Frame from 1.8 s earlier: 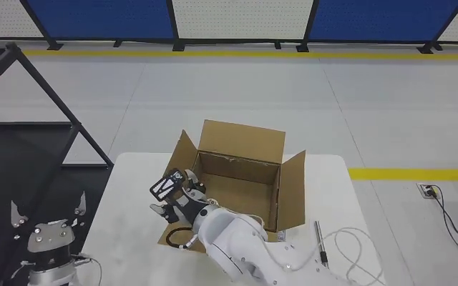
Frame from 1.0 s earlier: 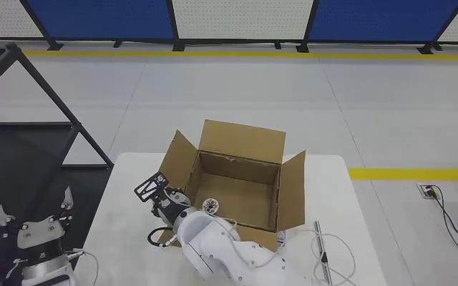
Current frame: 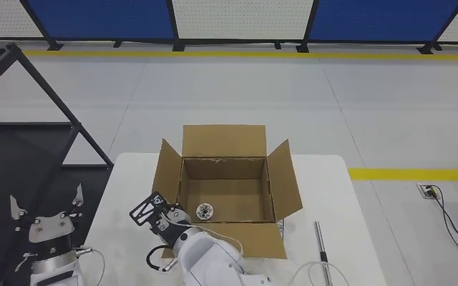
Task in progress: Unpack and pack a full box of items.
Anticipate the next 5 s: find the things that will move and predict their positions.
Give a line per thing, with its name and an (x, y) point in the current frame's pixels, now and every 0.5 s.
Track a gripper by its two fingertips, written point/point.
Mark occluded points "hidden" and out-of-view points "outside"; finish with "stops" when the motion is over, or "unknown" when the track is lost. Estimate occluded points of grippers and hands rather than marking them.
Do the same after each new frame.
robot's right gripper: (152, 204)/(154, 203) (130, 221)/(173, 182) (159, 184)/(200, 151) (168, 180)/(207, 152) (189, 191)/(226, 172) (191, 213)/(225, 190) (188, 218)/(222, 196) (193, 214)/(227, 194) (197, 205)/(232, 188) (190, 214)/(224, 194) (190, 219)/(224, 199)

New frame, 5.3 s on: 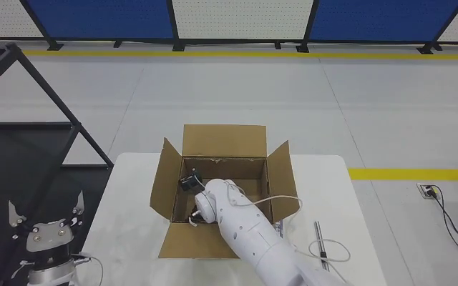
round metal part: (203, 211) hidden hidden hidden hidden (222, 181) (273, 195) (311, 209) (331, 224) (340, 231) (342, 235)
robot's left gripper: (86, 192)/(7, 203) (87, 193)/(8, 204) (89, 193)/(10, 204) (94, 192)/(16, 201) (96, 191)/(18, 200) (106, 190)/(32, 195) (115, 186)/(45, 187) (135, 179)/(70, 175) (98, 173)/(27, 179) stops
robot's right gripper: (187, 218)/(220, 199) (196, 212)/(210, 205) (194, 198)/(208, 191) (194, 190)/(208, 183) (203, 185)/(219, 178) (204, 184)/(220, 177) (237, 191)/(254, 182) (327, 225)/(345, 223) (335, 230)/(353, 233) (337, 232)/(356, 237) (333, 235)/(352, 240)

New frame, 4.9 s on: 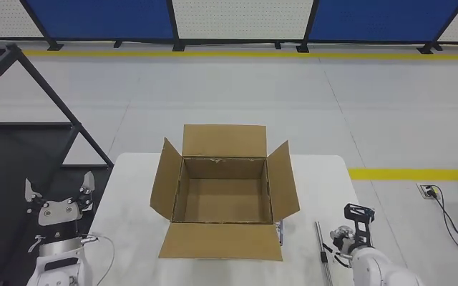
robot's left gripper: (95, 173)/(25, 180) (95, 173)/(25, 180) (95, 173)/(25, 180) (95, 173)/(25, 180) (95, 173)/(25, 180) (95, 173)/(25, 180) (95, 173)/(25, 180) (107, 180)/(37, 179) (102, 186)/(33, 185) stops
robot's right gripper: (334, 233)/(353, 238) (331, 238)/(350, 243) (330, 239)/(348, 243) (325, 235)/(360, 244) (325, 227)/(372, 239) (312, 243)/(352, 234) (312, 243)/(352, 234) (317, 234)/(362, 235) (328, 234)/(375, 242) (329, 233)/(375, 243) (328, 237)/(369, 245)

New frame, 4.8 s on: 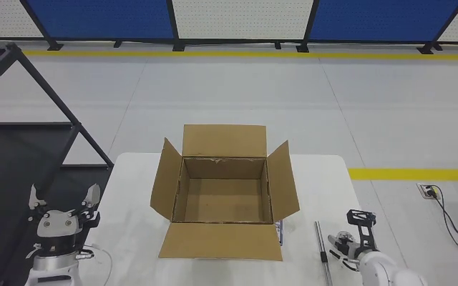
round metal part: (344, 240) (345, 238) (330, 223) (322, 217) (285, 202) (241, 184) (214, 174) hidden hidden hidden hidden
robot's left gripper: (101, 186)/(32, 186) (101, 186)/(32, 186) (101, 186)/(32, 186) (101, 186)/(32, 186) (122, 189)/(58, 183) (112, 196)/(47, 196) (108, 199)/(42, 199) (110, 200)/(44, 199) (105, 204)/(39, 205) (104, 205)/(37, 206) (109, 204)/(43, 203)
robot's right gripper: (327, 237)/(372, 245) (336, 237)/(354, 239) (330, 220)/(348, 220) (318, 218)/(336, 216) (293, 191)/(312, 183) (212, 190)/(231, 177) (208, 181)/(225, 172) (207, 189)/(222, 180) (208, 194)/(222, 186) (209, 195)/(225, 188) (197, 192)/(232, 178)

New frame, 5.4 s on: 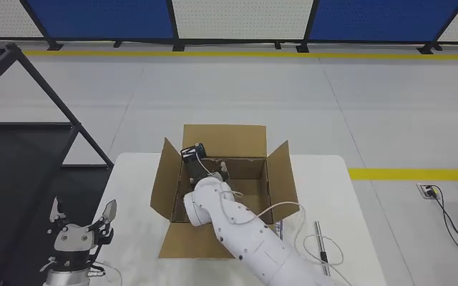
robot's right gripper: (189, 181)/(227, 167) (208, 181)/(258, 173) (207, 181)/(257, 174) (272, 185)/(324, 189) (320, 213)/(364, 222) (320, 213)/(366, 221) (328, 251)/(378, 246) (321, 259)/(369, 252) (309, 265)/(352, 256) (315, 257)/(336, 254) (317, 257)/(331, 256)

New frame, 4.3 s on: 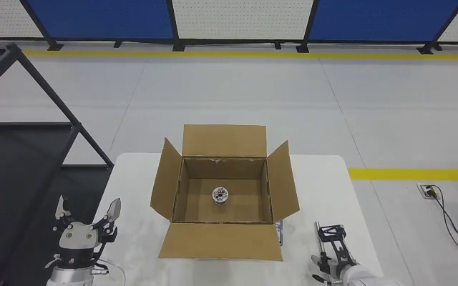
metal rod with black band: (323, 256) (328, 252) (333, 247) (337, 243) (310, 227) (283, 212) (254, 197) (224, 184) (213, 185) (213, 195) hidden
robot's left gripper: (123, 201)/(60, 196) (123, 201)/(60, 196) (123, 201)/(60, 196) (123, 201)/(60, 196) (123, 201)/(60, 196) (123, 201)/(60, 196) (89, 209)/(21, 217) (88, 210)/(19, 218) (94, 209)/(24, 216) stops
robot's right gripper: (310, 259)/(345, 254) (317, 258)/(333, 256) (322, 255)/(323, 255) (334, 239)/(336, 238) (318, 230)/(319, 229) (302, 219)/(303, 218) (229, 188)/(230, 187) (215, 181)/(216, 180) (206, 181)/(207, 180) (215, 194)/(216, 193) (217, 199)/(218, 198)

